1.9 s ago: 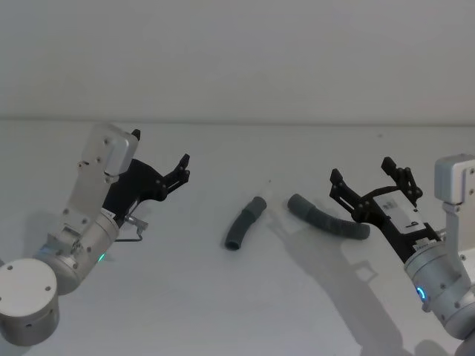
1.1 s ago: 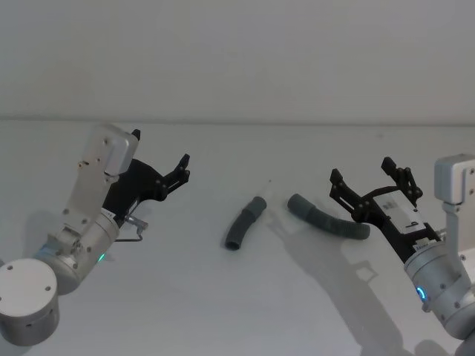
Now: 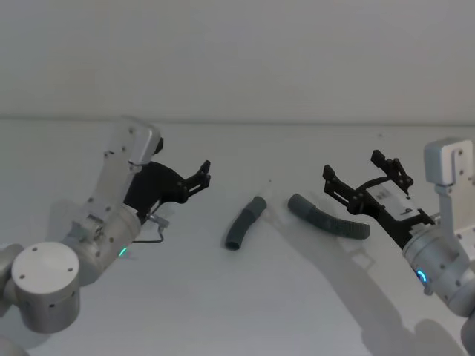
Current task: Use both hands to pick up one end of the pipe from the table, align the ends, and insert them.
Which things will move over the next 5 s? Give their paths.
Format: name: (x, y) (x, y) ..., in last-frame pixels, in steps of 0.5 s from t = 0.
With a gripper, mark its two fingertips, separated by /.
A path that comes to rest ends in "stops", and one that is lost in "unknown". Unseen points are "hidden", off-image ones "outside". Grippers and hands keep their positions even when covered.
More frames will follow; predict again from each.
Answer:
robot's left gripper: (164, 140)/(208, 164) (202, 168)/(246, 187) (232, 183)/(276, 205) (238, 195)/(280, 220) (247, 200)/(289, 225) (244, 201)/(285, 225) (242, 199)/(282, 223) (242, 201)/(281, 225) (241, 203)/(280, 227) stops
robot's right gripper: (326, 169)/(372, 153) (314, 172)/(355, 151) (307, 184)/(342, 159) (308, 206)/(337, 180) (313, 217)/(339, 192) (310, 227)/(334, 201) (308, 227)/(331, 202) stops

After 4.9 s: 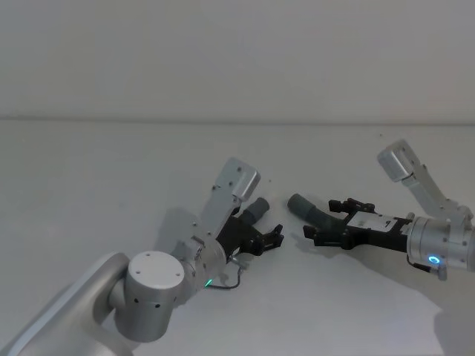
gray hose with white connector: (248, 218) (248, 218) (249, 218) (252, 219) (255, 220) (255, 215) (252, 197) (248, 168) (246, 152) (246, 156) (239, 173)
gray corrugated hose: (326, 222) (325, 222) (325, 222) (324, 225) (324, 228) (326, 227) (339, 218) (367, 205) (384, 197) (386, 190) (380, 188)
robot's left gripper: (240, 205)/(279, 228) (241, 205)/(280, 229) (242, 206)/(279, 229) (250, 210)/(271, 224) (253, 213)/(267, 222) (253, 213)/(267, 222) (251, 190)/(265, 199) (246, 158)/(261, 169) (248, 138)/(260, 153) (253, 141)/(262, 159) (255, 166)/(258, 185)
robot's right gripper: (306, 230)/(330, 205) (306, 233)/(329, 207) (306, 236)/(327, 212) (311, 231)/(322, 218) (314, 229)/(321, 221) (314, 229)/(321, 221) (325, 218)/(332, 210) (353, 204)/(362, 195) (371, 199)/(380, 188) (375, 195)/(383, 182) (373, 184)/(379, 171)

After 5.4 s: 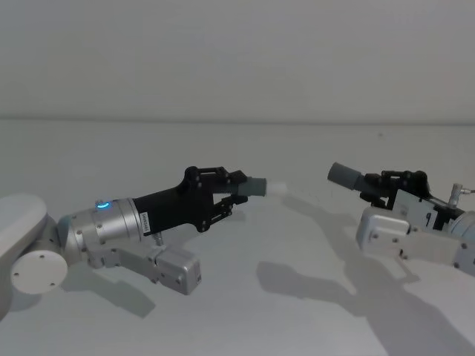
gray hose with white connector: (235, 187) (224, 165) (223, 156) stops
gray corrugated hose: (376, 186) (371, 197) (369, 168) (357, 153) (344, 154) (332, 163) (333, 178) (336, 185) (344, 185) (349, 176) (345, 166)
robot's left gripper: (246, 178)/(246, 195) (235, 157)/(236, 172) (233, 148)/(234, 163) stops
robot's right gripper: (365, 194)/(369, 179) (361, 205)/(363, 191) (359, 178)/(361, 163) (347, 163)/(348, 148) (334, 164)/(334, 149) (323, 174)/(323, 159) (324, 189)/(323, 174) (325, 197)/(325, 182) (333, 195)/(333, 181) (339, 186)/(340, 172) (335, 176)/(336, 162)

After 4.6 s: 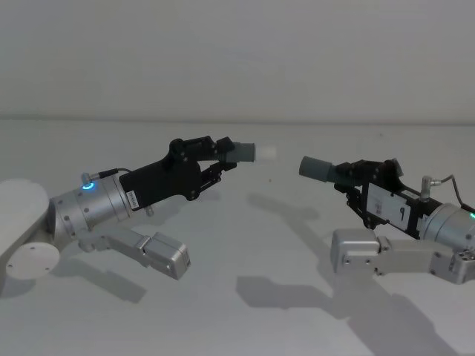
gray corrugated hose: (350, 174) (343, 164) (337, 155) (331, 153) (329, 154) (328, 155) (332, 158) (333, 159) (331, 157) (328, 155) (327, 153)
robot's right gripper: (339, 184)/(340, 170) (334, 175)/(335, 161) (327, 165)/(327, 150) (321, 164)/(322, 149) (318, 164)/(318, 150) (317, 165)/(317, 151) (322, 170)/(321, 156) (325, 169)/(323, 155) (321, 168)/(320, 154) (317, 165)/(316, 151) (315, 165)/(313, 151)

